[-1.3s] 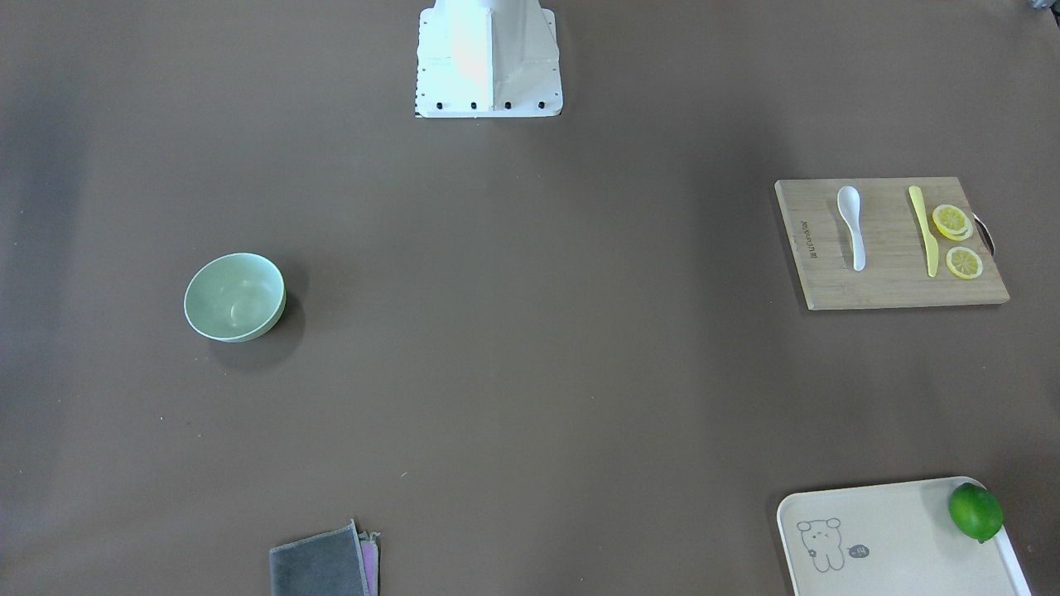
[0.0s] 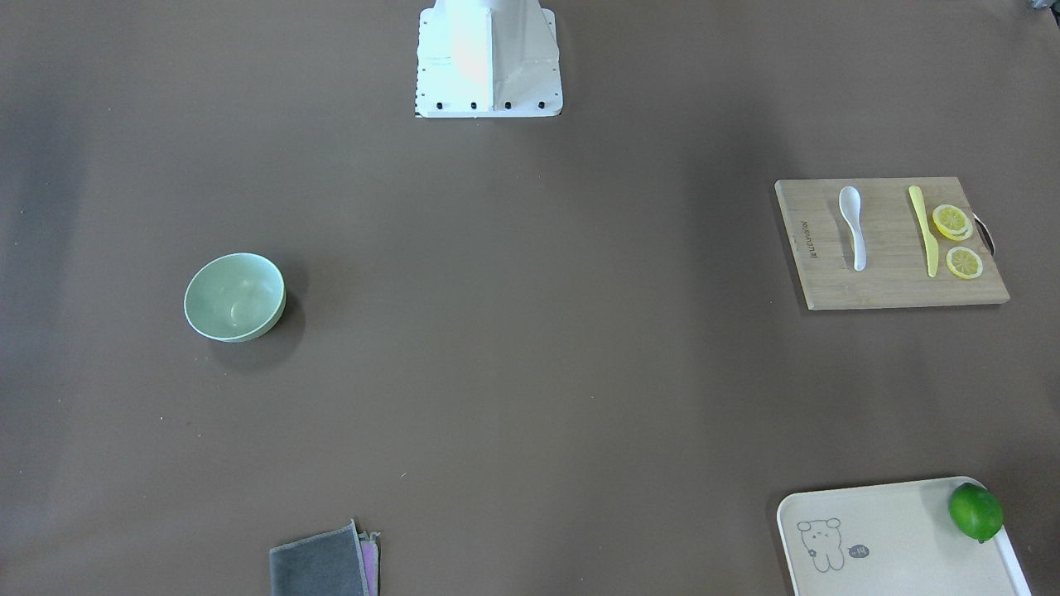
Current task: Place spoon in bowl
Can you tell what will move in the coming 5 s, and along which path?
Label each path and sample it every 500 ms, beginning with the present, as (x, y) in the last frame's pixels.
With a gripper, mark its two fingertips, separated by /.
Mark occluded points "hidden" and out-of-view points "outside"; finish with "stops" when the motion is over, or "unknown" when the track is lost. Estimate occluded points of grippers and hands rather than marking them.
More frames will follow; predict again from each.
pale green bowl: (235, 298) (235, 298) (235, 298) (235, 298) (235, 298) (235, 298) (235, 298) (235, 298) (247, 297) (316, 289) (385, 281)
robot's left gripper: outside outside outside outside outside (1031, 215)/(971, 207) (920, 239)/(863, 235) (889, 244)/(833, 240) (885, 245)/(829, 241) (882, 240)/(827, 238) (881, 235)/(838, 234)
robot's right gripper: outside outside outside outside outside (79, 241)/(17, 249) (166, 274)/(108, 276) (190, 297)/(135, 296) (207, 296)/(162, 294) (223, 295)/(203, 294) (332, 285)/(330, 285)

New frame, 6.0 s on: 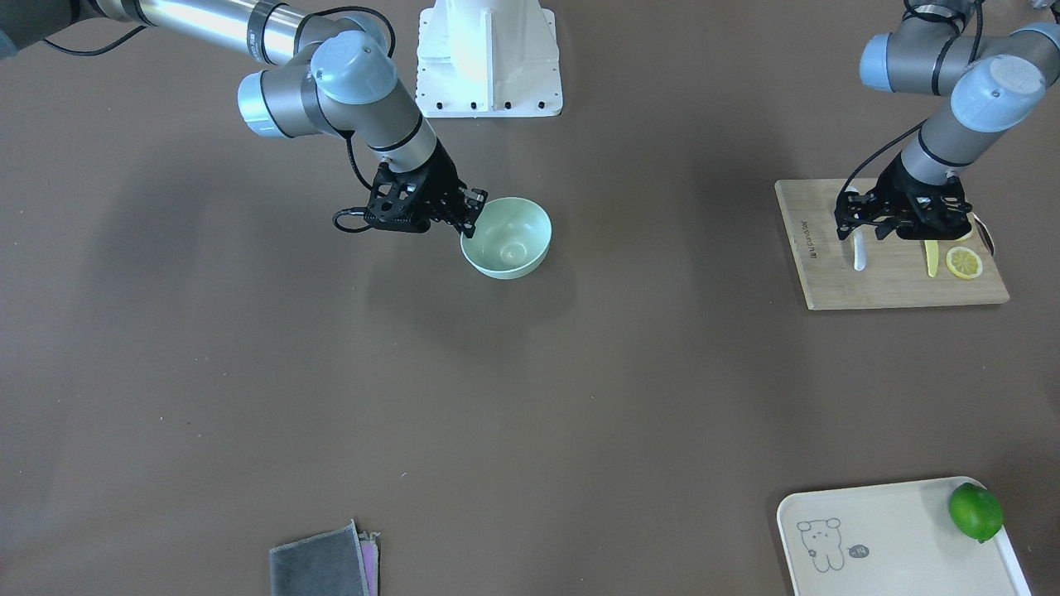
white spoon: (853, 223) (850, 224) (848, 225) (807, 226) (725, 229) (641, 241) (556, 252) (520, 257) stops
robot's left gripper: (876, 236)/(840, 236) (870, 238)/(840, 238) (858, 240)/(847, 240) (830, 236)/(821, 235) (727, 245)/(717, 244) (590, 239)/(579, 239) (538, 252)/(527, 251) (566, 259)/(518, 255) (725, 264)/(661, 254) (965, 259)/(895, 238) outside/(1007, 193)
robot's right gripper: (472, 234)/(470, 234) (481, 228)/(478, 228) (487, 228)/(467, 226) (449, 213)/(397, 208) (323, 234)/(267, 231) (193, 246)/(132, 246) (140, 244)/(77, 244) (111, 240)/(47, 242) (28, 243)/outside outside outside

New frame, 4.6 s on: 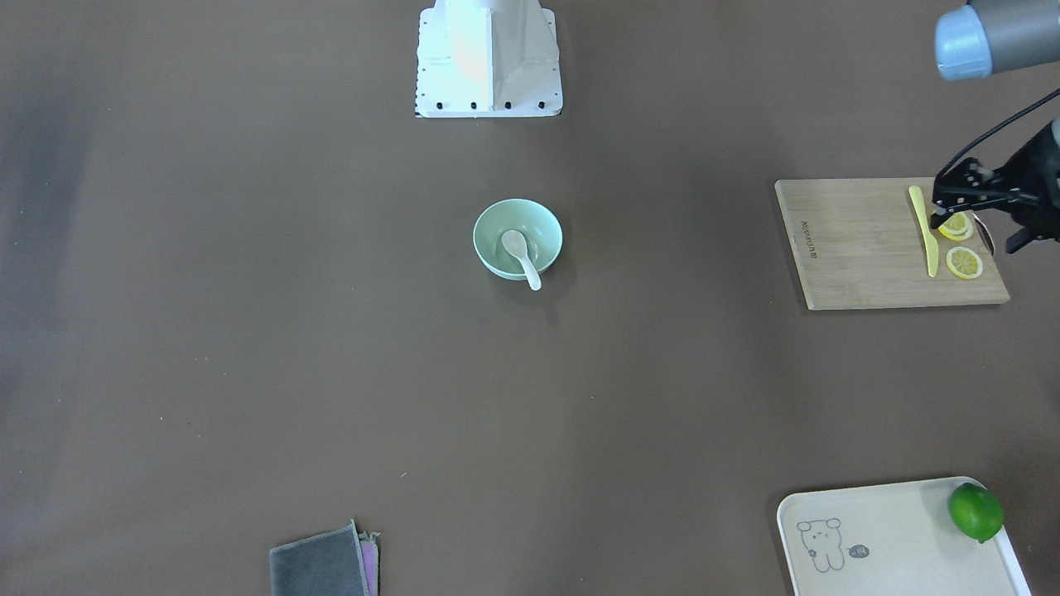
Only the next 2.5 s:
robot's left gripper: (1004, 248)/(934, 225) outside/(1018, 188) outside/(1039, 185) outside/(1051, 190) outside outside

